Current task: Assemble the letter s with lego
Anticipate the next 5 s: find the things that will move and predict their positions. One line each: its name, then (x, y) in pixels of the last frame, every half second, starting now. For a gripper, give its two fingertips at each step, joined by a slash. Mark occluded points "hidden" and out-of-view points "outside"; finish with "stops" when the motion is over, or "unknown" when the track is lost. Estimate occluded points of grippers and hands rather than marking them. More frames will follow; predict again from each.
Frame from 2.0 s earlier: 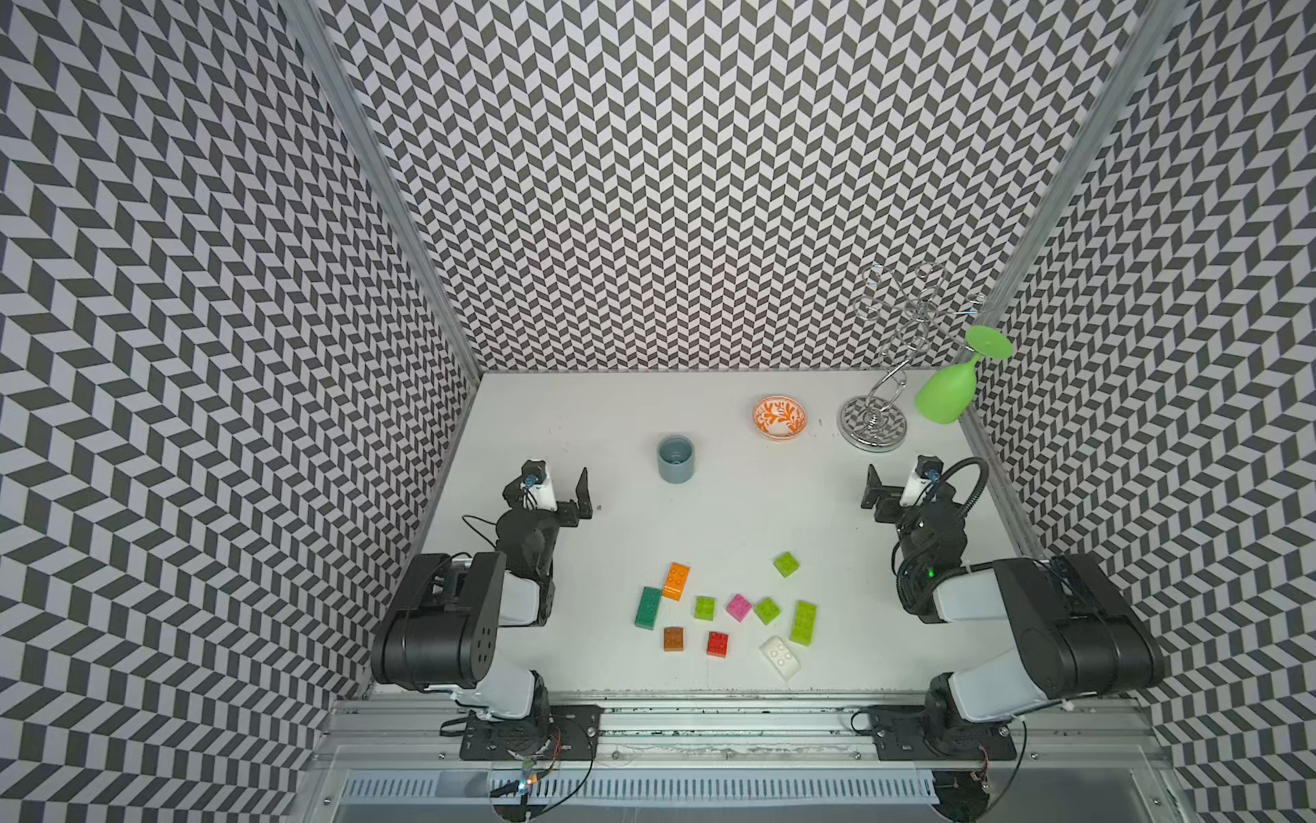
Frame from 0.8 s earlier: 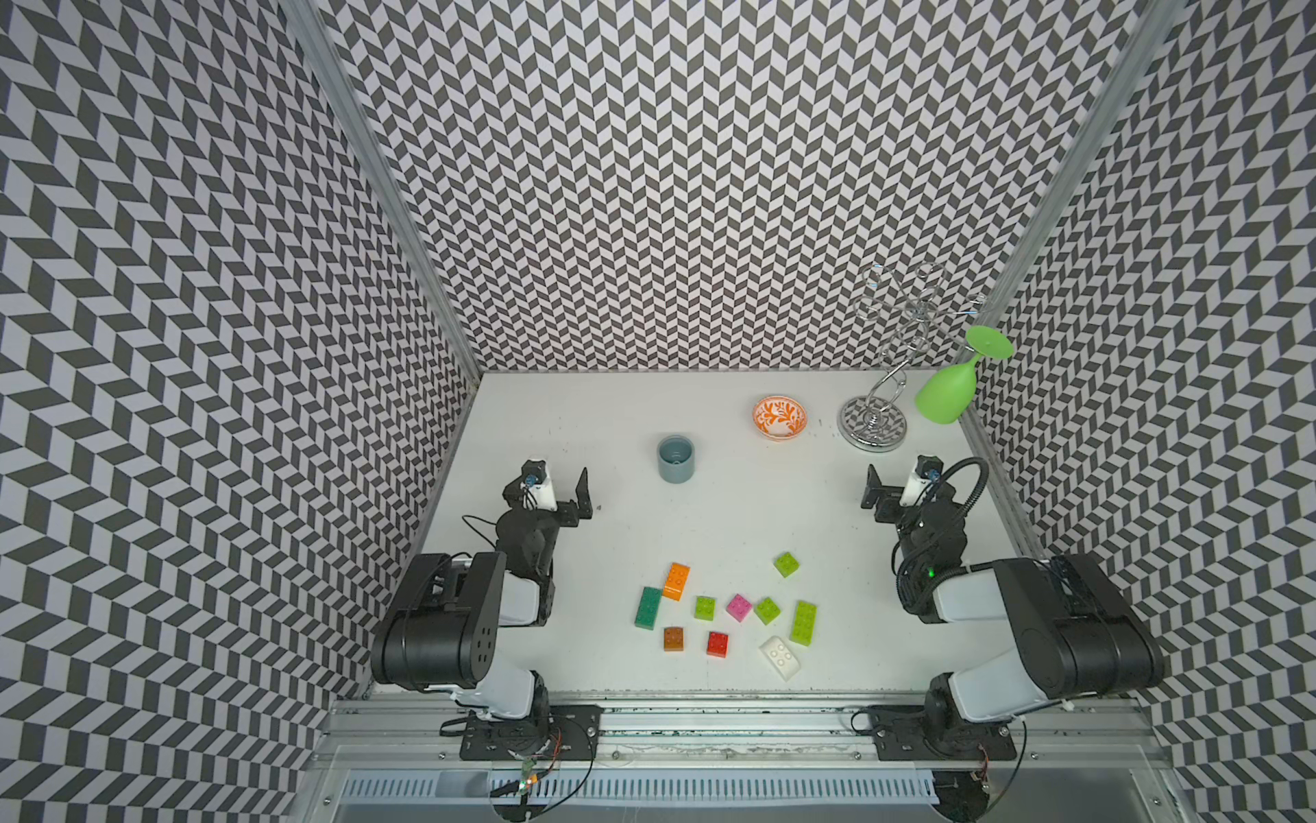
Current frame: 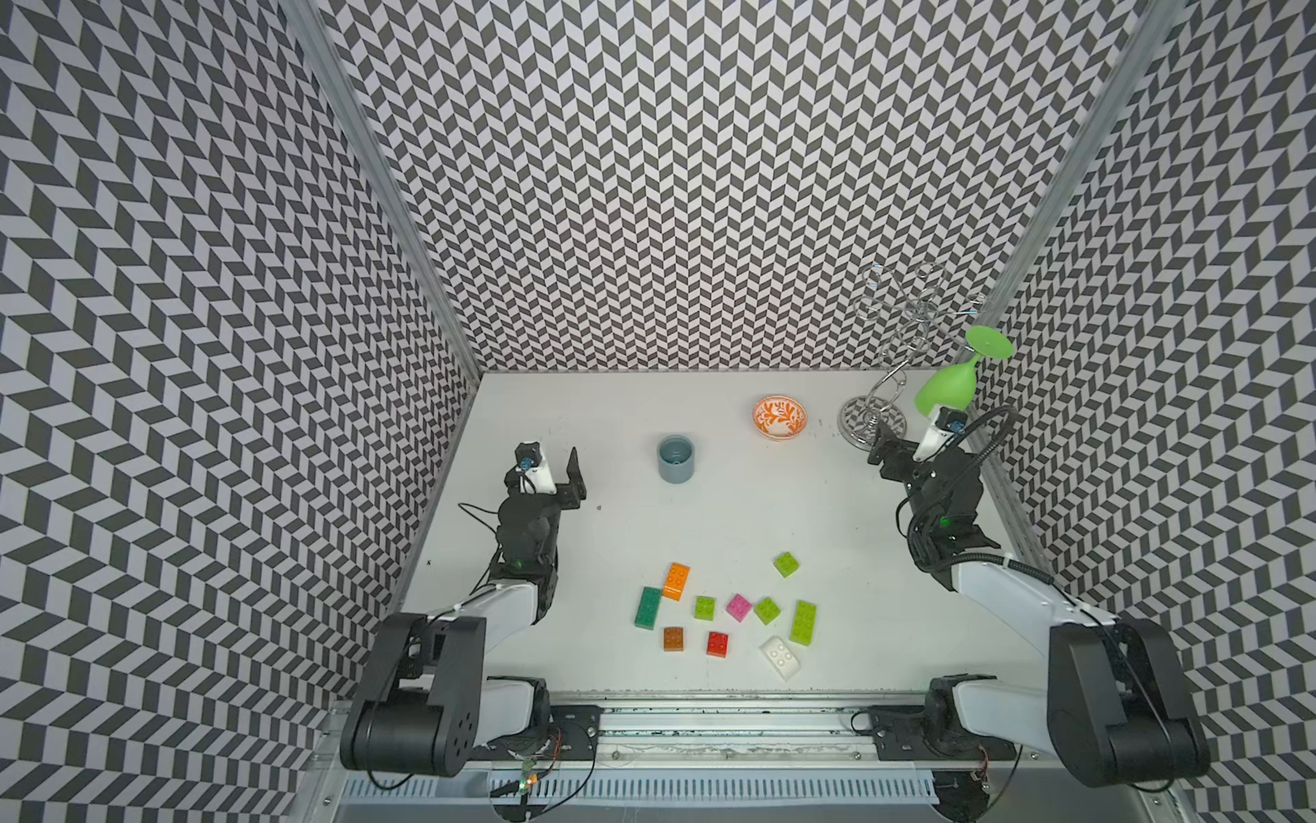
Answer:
robot's left gripper: (536, 453)/(576, 450) (595, 447)/(629, 445) (689, 563)/(725, 573) (674, 562)/(717, 571) (635, 586)/(679, 591) (627, 599)/(669, 604) (630, 605)/(661, 610) (641, 590)/(659, 593) (727, 498)/(738, 513) (723, 522)/(725, 538) (726, 533)/(727, 549)
robot's right gripper: (878, 424)/(926, 434) (880, 438)/(920, 451) (855, 494)/(893, 504) (842, 511)/(879, 521) (820, 527)/(859, 534) (813, 534)/(853, 541) (812, 535)/(852, 541) (814, 534)/(854, 540) (827, 509)/(865, 507) stops

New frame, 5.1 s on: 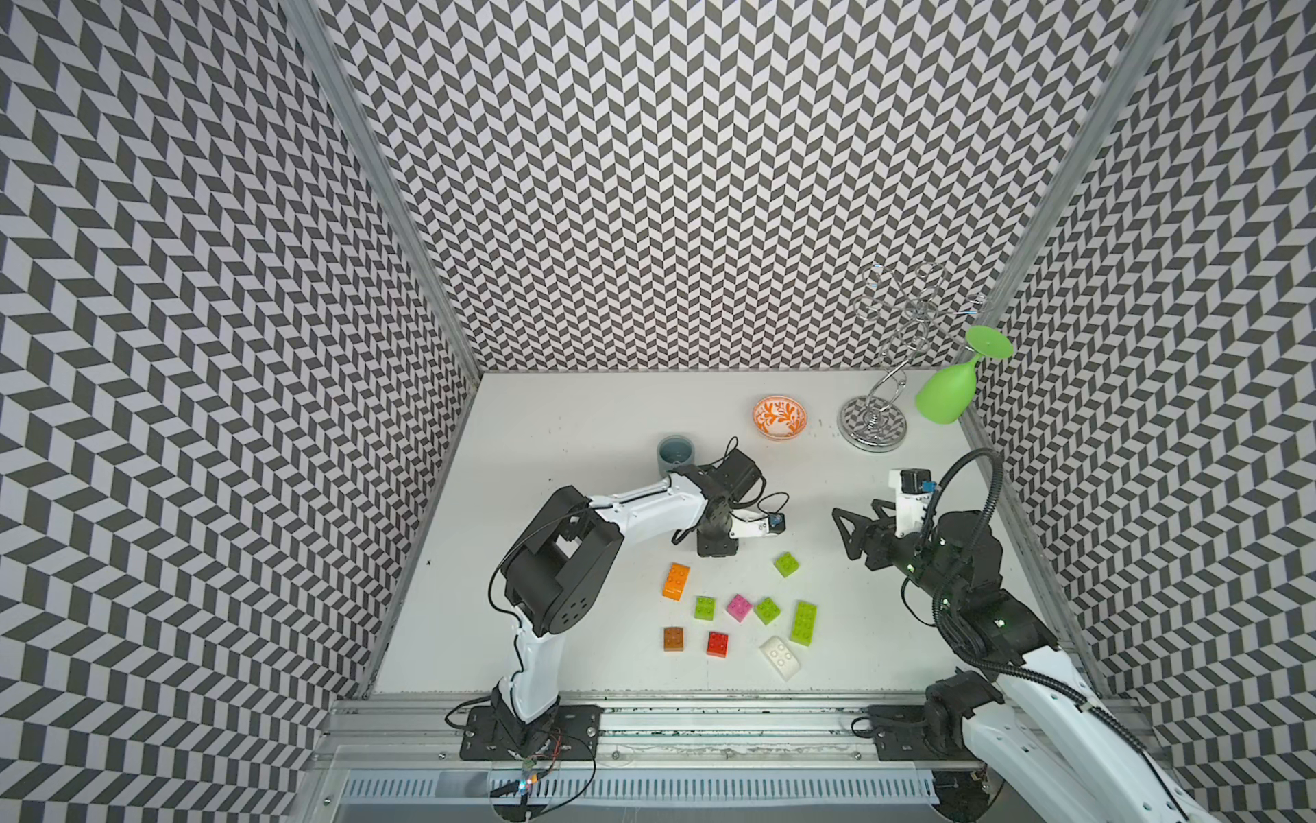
robot's left gripper: (726, 533)/(726, 549) (726, 525)/(726, 549) (736, 469)/(740, 499) (666, 450)/(681, 464) (602, 508)/(620, 509) stops
robot's right gripper: (833, 512)/(870, 504) (825, 515)/(865, 510) (821, 505)/(858, 502) (796, 533)/(832, 534) (770, 550)/(802, 552) (767, 553)/(797, 551) (772, 565)/(796, 559) (778, 567)/(794, 562) (757, 535)/(771, 533) (726, 521)/(740, 521) (723, 528)/(737, 529)

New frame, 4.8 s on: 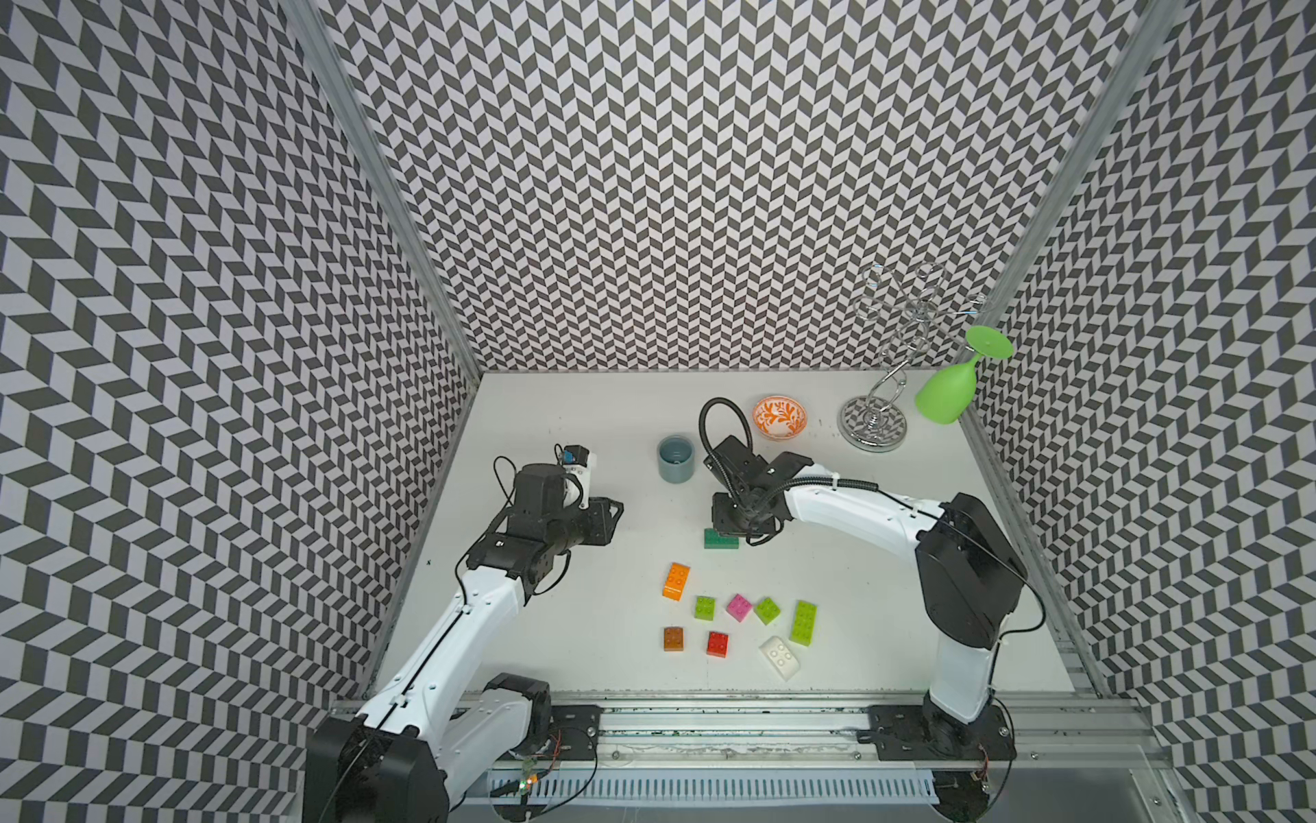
robot's left gripper: (607, 507)/(623, 507) (607, 507)/(622, 507) (607, 507)/(622, 507) (607, 507)/(622, 508) (605, 504)/(621, 505) (605, 503)/(621, 504) (604, 504)/(621, 504) (603, 503)/(620, 504) (621, 514)/(638, 516) (692, 575)/(709, 580) (706, 603)/(731, 609)
robot's right gripper: (721, 526)/(735, 526) (724, 531)/(738, 532) (723, 531)/(737, 532) (719, 527)/(732, 527) (716, 526)/(730, 525) (726, 527)/(740, 526) (728, 532)/(750, 531) (727, 519)/(758, 519) (797, 513)/(824, 516) (822, 525)/(850, 530) (828, 530)/(858, 534)

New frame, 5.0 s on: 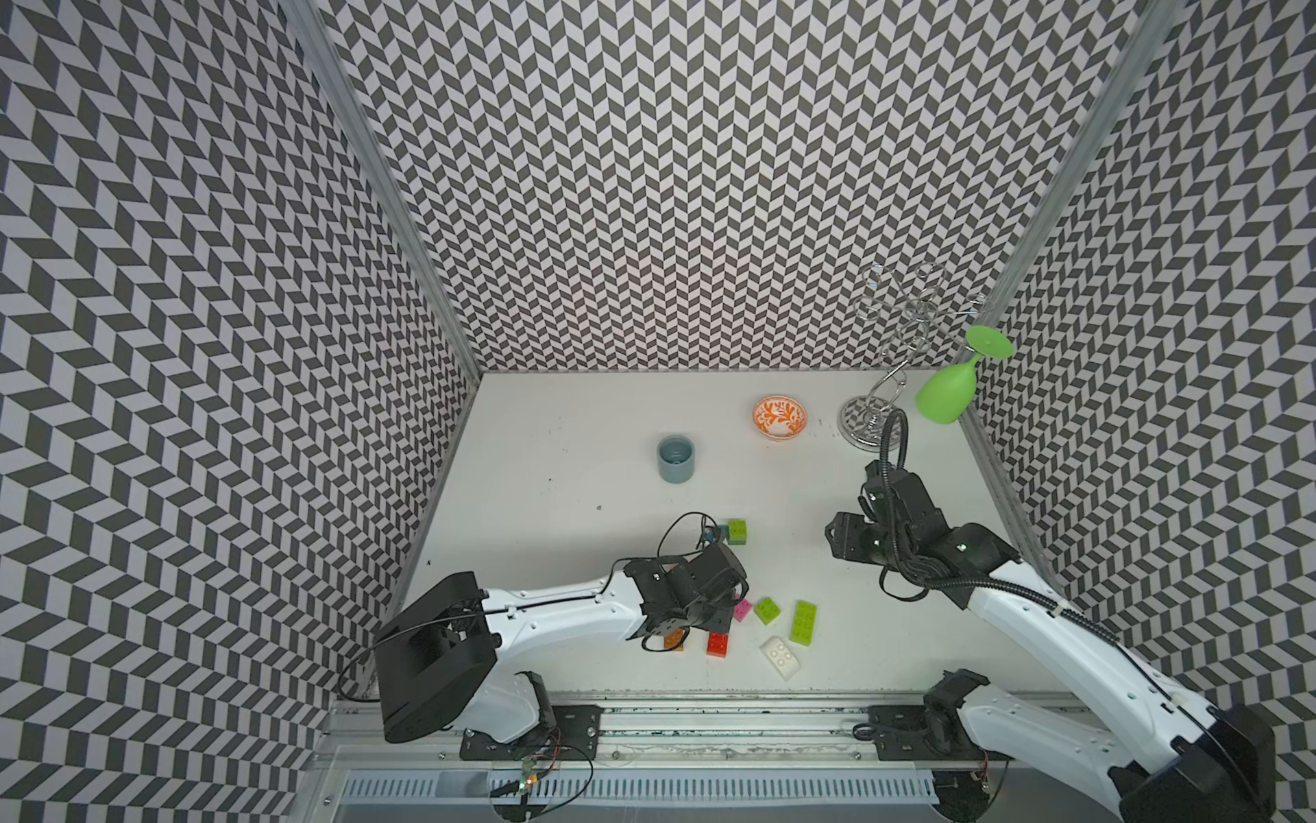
robot's left gripper: (707, 602)/(732, 608) (698, 601)/(731, 610) (694, 608)/(716, 614) (712, 576)/(729, 580) (717, 577)/(734, 580) (716, 570)/(744, 574) (633, 493)/(661, 489) (591, 519)/(616, 513) stops
robot's right gripper: (828, 530)/(859, 534) (826, 530)/(857, 534) (824, 531)/(855, 535) (824, 532)/(855, 535) (824, 532)/(855, 536) (816, 541)/(844, 542) (769, 589)/(794, 580) (758, 617)/(784, 603) (755, 610)/(780, 596) (759, 610)/(778, 599) (759, 599)/(772, 592)

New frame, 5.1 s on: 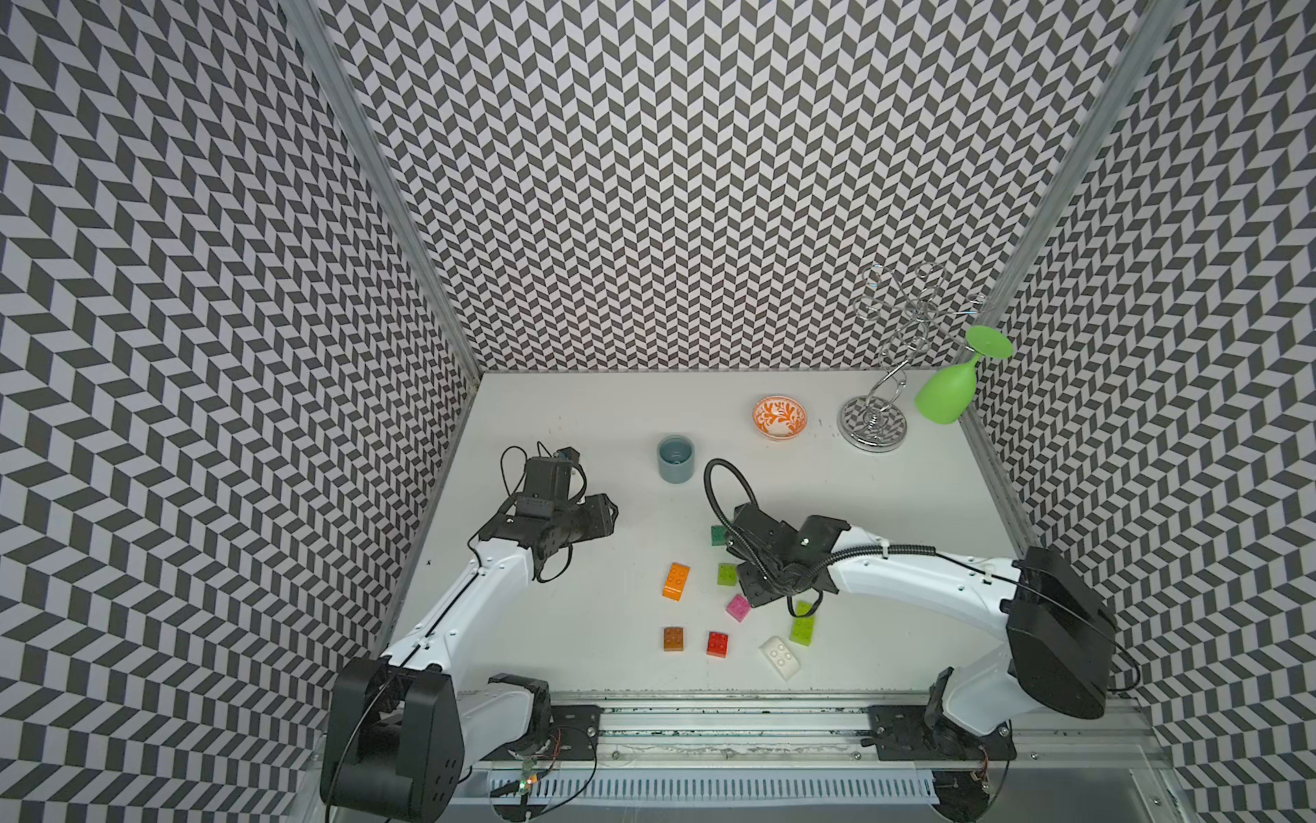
robot's right gripper: (751, 585)/(764, 579) (711, 555)/(725, 555) (709, 555)/(723, 556) (714, 560)/(728, 561) (715, 564)/(729, 565) (714, 564)/(728, 565) (714, 565)/(728, 566) (712, 564)/(731, 565) (703, 554)/(737, 546) (734, 547)/(746, 514) (740, 559)/(742, 529)

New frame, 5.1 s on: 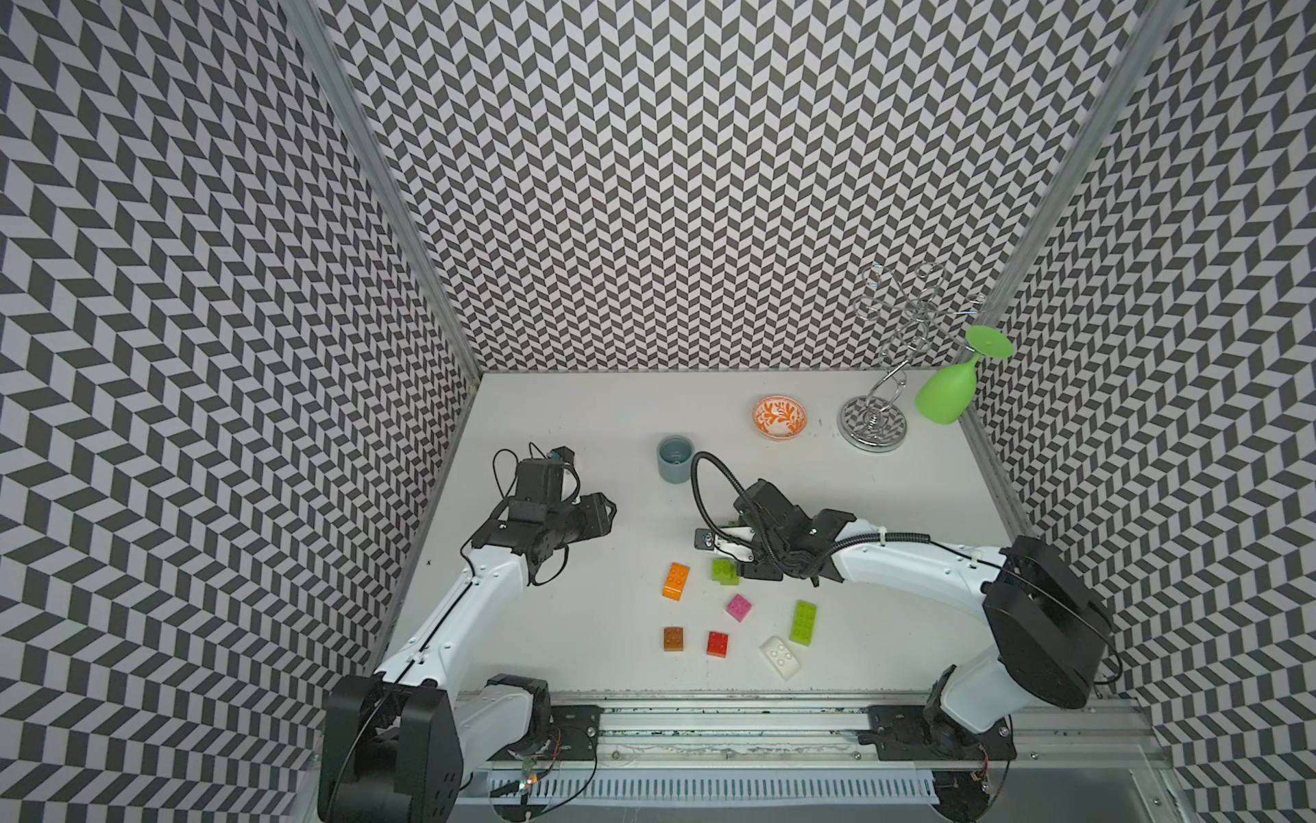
lime green square lego brick: (726, 574) (724, 574) (722, 575) (722, 576) (722, 576) (721, 576) (716, 552) (717, 514) stops
lime green square lego brick: (724, 568) (722, 568) (722, 569) (722, 570) (722, 570) (721, 569) (716, 546) (717, 507) stops
robot's right gripper: (737, 562)/(738, 533) (734, 573)/(733, 541) (733, 584)/(731, 553) (728, 587)/(726, 560) (727, 585)/(725, 564) (729, 584)/(728, 565) (724, 571)/(723, 554) (724, 512)/(725, 496) (732, 518)/(732, 502) (731, 523)/(731, 508) (730, 529)/(729, 513)

